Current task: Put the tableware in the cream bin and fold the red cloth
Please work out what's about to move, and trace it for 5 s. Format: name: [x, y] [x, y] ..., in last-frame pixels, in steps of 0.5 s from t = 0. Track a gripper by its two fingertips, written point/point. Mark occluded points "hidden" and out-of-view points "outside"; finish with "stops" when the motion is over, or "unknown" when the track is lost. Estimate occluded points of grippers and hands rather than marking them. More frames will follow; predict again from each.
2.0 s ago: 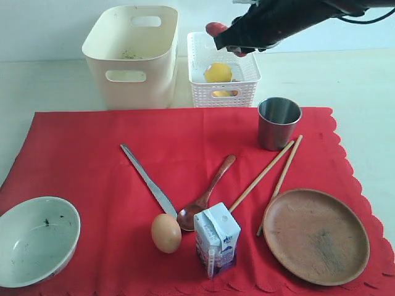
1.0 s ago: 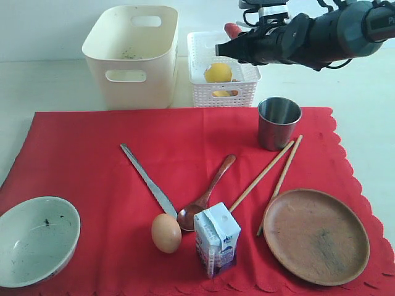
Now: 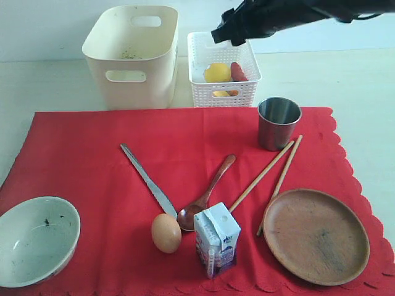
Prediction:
brown egg: [166, 233] [166, 233] [166, 233] [166, 233] [163, 229] [157, 217] [150, 206] [151, 150] hidden hidden hidden
robot's right gripper: [219, 33]/[246, 20] [233, 21]/[233, 21] [182, 131]/[183, 130] [142, 230]/[166, 191] [142, 246]/[164, 208] [152, 249]/[168, 218] [137, 231]/[155, 201] [149, 117]/[173, 96] [224, 28]/[250, 16] [212, 46]/[234, 37] [210, 46]/[236, 36]

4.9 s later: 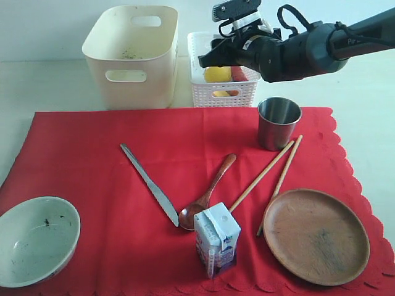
small milk carton: [217, 240] [217, 240] [217, 240] [217, 240] [217, 240] [217, 240] [217, 240] [219, 239] [226, 232] [223, 219] [194, 186]
robot's right gripper: [212, 47]/[234, 39] [203, 50]/[243, 35] [217, 31]/[233, 24] [235, 24]/[235, 24] outside [290, 28]/[291, 28] [244, 181]/[244, 181] [189, 245]/[236, 190] [208, 239]/[233, 211] [207, 234]/[235, 209] [165, 196]/[196, 175]

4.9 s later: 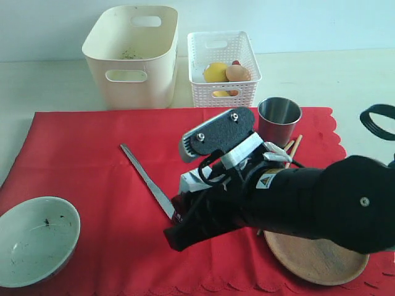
small milk carton: [197, 199] [180, 137] [235, 38] [231, 30] [231, 39] [231, 48] [229, 52] [229, 52] [229, 52] hidden hidden
robot's right gripper: [175, 207]/[205, 186] [156, 144]/[188, 124] [215, 34]/[249, 25] [217, 23]/[244, 16] [211, 28]/[235, 22] [204, 29]/[247, 13] [195, 27]/[239, 4] [233, 16]/[240, 12] [255, 30]/[255, 30] [204, 70]/[205, 70] [131, 117]/[131, 117]

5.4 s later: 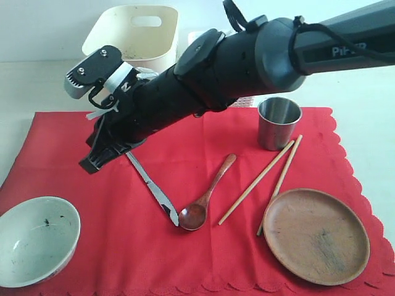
pale ceramic bowl: [35, 242] [35, 242] [35, 242] [35, 242] [33, 244] [31, 249] [32, 247] [59, 191] [103, 78] [130, 19] [151, 24]
robot's right gripper: [92, 144]/[92, 144] [85, 161]/[88, 159] [37, 207]/[63, 173] [40, 217]/[64, 179] [48, 227]/[71, 189] [45, 228]/[69, 191] [50, 214]/[53, 209] [68, 141]/[69, 139] [120, 34]/[122, 34] outside outside

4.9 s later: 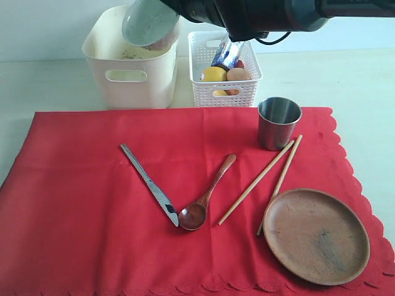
pale ceramic bowl: [152, 22] [148, 31] [137, 74] [136, 78] stops
steel cup: [278, 123] [278, 123] [278, 123] [278, 123] [278, 123] [278, 123] [278, 123] [280, 123] [282, 117] [274, 83] [227, 32]
robot's right gripper: outside outside outside outside [227, 29]/[240, 25] [251, 61]/[271, 56] [244, 88]/[292, 76] [253, 113]/[300, 102] [258, 116]/[295, 106] [260, 69]/[302, 63] [202, 11]/[246, 5]

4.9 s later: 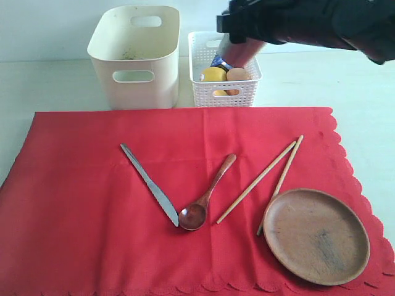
steel cup: [243, 39] [180, 21] [152, 28] [147, 43] [134, 75] stops
robot's right gripper: [221, 21]/[265, 16] [143, 3]/outside [133, 10]/[174, 9] [130, 18]/[174, 16] [112, 30]/[162, 20] [166, 28]/[172, 26] [217, 83]/[218, 83] [219, 147]/[219, 147] [128, 198]/[145, 177] [139, 193]/[152, 175] [143, 183]/[145, 179]

